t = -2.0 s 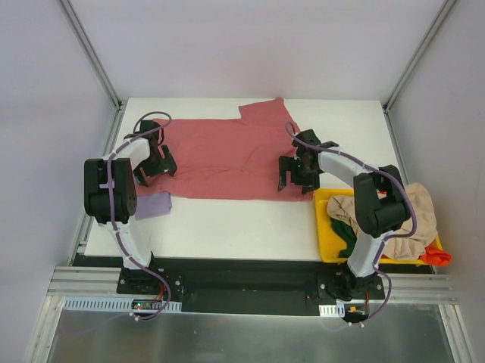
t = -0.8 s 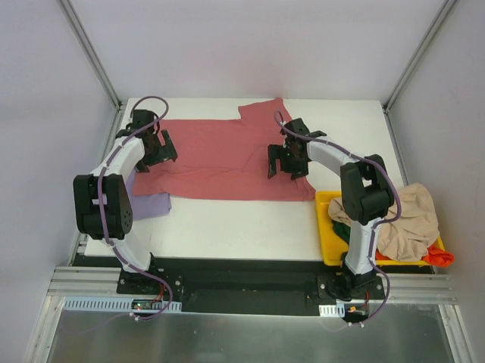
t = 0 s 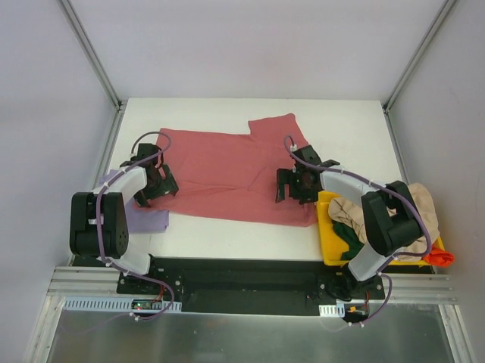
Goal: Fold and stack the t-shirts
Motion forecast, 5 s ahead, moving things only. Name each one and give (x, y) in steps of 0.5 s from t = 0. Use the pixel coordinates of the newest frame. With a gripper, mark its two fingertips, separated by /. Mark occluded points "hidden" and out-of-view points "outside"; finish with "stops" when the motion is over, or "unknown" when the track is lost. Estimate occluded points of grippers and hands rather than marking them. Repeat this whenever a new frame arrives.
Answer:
salmon red t-shirt: (233, 175) (234, 175) (234, 175) (234, 175) (234, 175) (234, 175) (234, 175) (234, 176) (233, 182) (231, 189) (230, 191)
robot's left gripper: (149, 204)/(172, 193) (143, 156)/(167, 144) (148, 126)/(170, 118) (157, 133)/(175, 124) (163, 131)/(175, 122) (168, 130)/(168, 129) (169, 130)/(169, 130) (169, 130)/(169, 130) (167, 146)/(167, 146) (156, 151)/(156, 151) (150, 158)/(150, 158)
robot's right gripper: (277, 200)/(300, 202) (279, 163)/(303, 164) (286, 110)/(307, 114) (285, 110)/(302, 120) (278, 106)/(291, 117) (282, 114)/(282, 115) (284, 119)/(284, 119) (285, 123)/(285, 123) (289, 144)/(289, 144) (297, 150)/(297, 150) (302, 156)/(302, 156)

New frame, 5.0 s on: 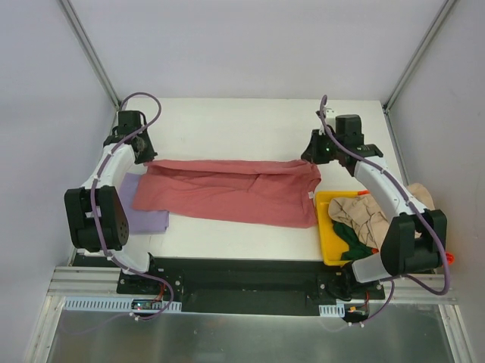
robot's left gripper: (150, 158)/(150, 158) (136, 175)/(158, 167) (144, 163)/(167, 152) (152, 183)/(174, 171) (152, 184)/(174, 172) (153, 182)/(174, 170) (154, 181)/(175, 170) (157, 181)/(178, 170) (157, 181)/(178, 170) (157, 181)/(178, 169) (185, 177)/(207, 172)
robot's right gripper: (302, 156)/(302, 156) (292, 183)/(298, 183) (274, 170)/(292, 168) (262, 179)/(279, 179) (245, 211)/(259, 204) (251, 209)/(271, 200) (246, 206)/(260, 199) (254, 204)/(258, 203) (255, 203)/(255, 203) (238, 208)/(260, 202) (252, 208)/(276, 209)

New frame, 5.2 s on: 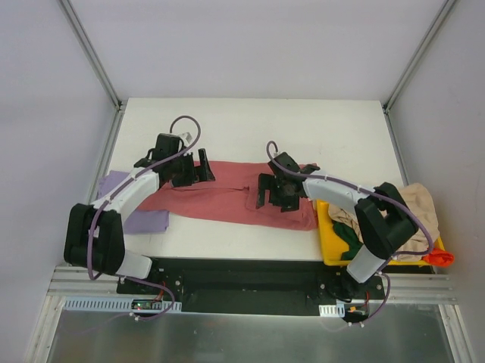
salmon red t-shirt: (230, 193) (231, 184) (243, 169) (254, 166) (268, 164) (275, 165) (275, 166) (269, 172) (253, 186) (246, 186) (246, 183)
folded purple t-shirt: (131, 205) (132, 205) (144, 203) (152, 203) (144, 203) (138, 207) stops
robot's left gripper: (193, 183)/(215, 178) (212, 192)/(234, 189) (220, 186)/(242, 184) (149, 194)/(169, 178) (131, 205)/(145, 185) (125, 198)/(141, 177) (199, 150)/(221, 141) (208, 187)/(230, 180) (239, 228)/(263, 228) (218, 214)/(242, 214) (206, 227)/(231, 227)
robot's right gripper: (257, 207)/(280, 210) (259, 182)/(280, 189) (278, 159)/(297, 169) (288, 155)/(307, 165) (301, 155)/(320, 165) (311, 154)/(331, 163) (308, 149)/(329, 158) (285, 154)/(306, 161) (246, 140)/(264, 146) (247, 141)/(267, 145) (241, 199)/(263, 200)

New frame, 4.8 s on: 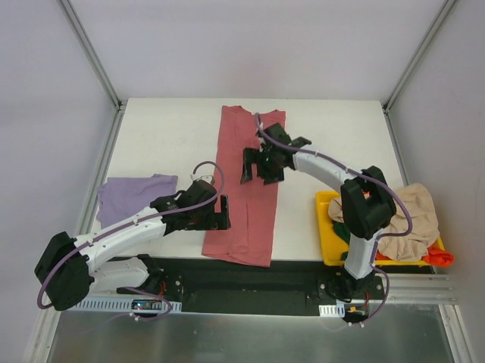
salmon red t-shirt: (246, 186) (247, 178) (247, 176) (248, 175) (248, 174) (248, 175) (248, 175) (248, 175) (248, 175) (246, 178) (245, 181)
robot's left gripper: (205, 225)/(230, 225) (208, 227)/(233, 227) (214, 227)/(239, 229) (218, 235)/(235, 237) (223, 238)/(234, 240) (227, 239)/(230, 239) (226, 238)/(230, 239) (226, 238)/(230, 238) (225, 238)/(227, 239) (215, 244)/(215, 244) (199, 251)/(214, 254)
robot's right gripper: (243, 181)/(264, 182) (239, 186)/(260, 188) (255, 187)/(278, 188) (263, 216)/(284, 220) (262, 225)/(286, 227) (267, 232)/(292, 234) (264, 236)/(284, 237) (273, 242)/(276, 242) (276, 242)/(276, 242) (276, 242)/(276, 242) (272, 248)/(275, 248)

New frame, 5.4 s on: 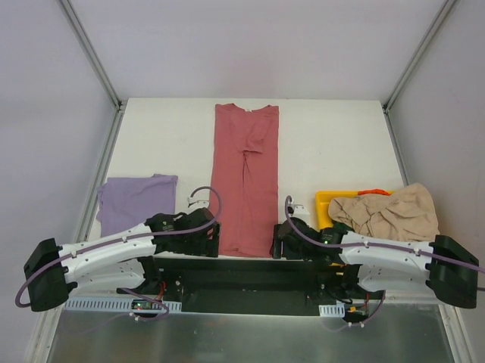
salmon red t-shirt: (245, 182) (244, 182) (244, 182) (244, 182) (244, 184) (243, 190) (244, 185) (246, 166) (246, 161) stops
robot's left gripper: (193, 250)/(217, 253) (196, 248)/(213, 245) (198, 247)/(211, 242) (201, 245)/(211, 241) (208, 249)/(209, 248) (205, 258)/(205, 258) (209, 240)/(210, 240) (214, 194)/(215, 194) (216, 161)/(216, 161) (217, 163)/(217, 163) (205, 163)/(225, 154)
robot's right gripper: (271, 252)/(288, 252) (265, 250)/(282, 250) (264, 249)/(280, 250) (264, 249)/(280, 251) (270, 252)/(276, 252) (273, 264)/(273, 264) (275, 239)/(275, 239) (281, 191)/(281, 191) (277, 165)/(277, 165) (275, 164)/(275, 164) (267, 152)/(286, 157)

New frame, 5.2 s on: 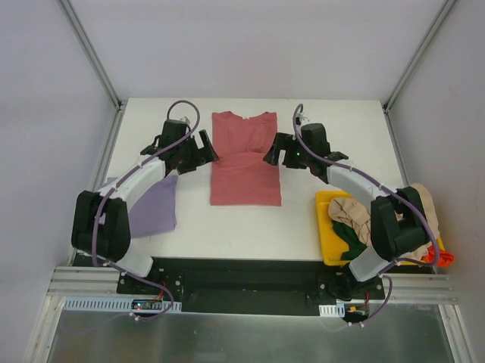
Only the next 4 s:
robot's left gripper: (197, 167)/(219, 158) (187, 207)/(209, 196) (189, 209)/(211, 198) (202, 198)/(213, 192) (210, 195)/(211, 194) (212, 193)/(212, 193) (211, 194)/(212, 193) (211, 194)/(211, 194) (207, 204)/(208, 204)
robot's right gripper: (264, 159)/(284, 161) (223, 172)/(240, 171) (224, 158)/(243, 158) (280, 163)/(304, 165) (278, 177)/(300, 181) (270, 194)/(289, 198) (268, 197)/(275, 199) (271, 200)/(274, 200) (272, 215)/(272, 215)

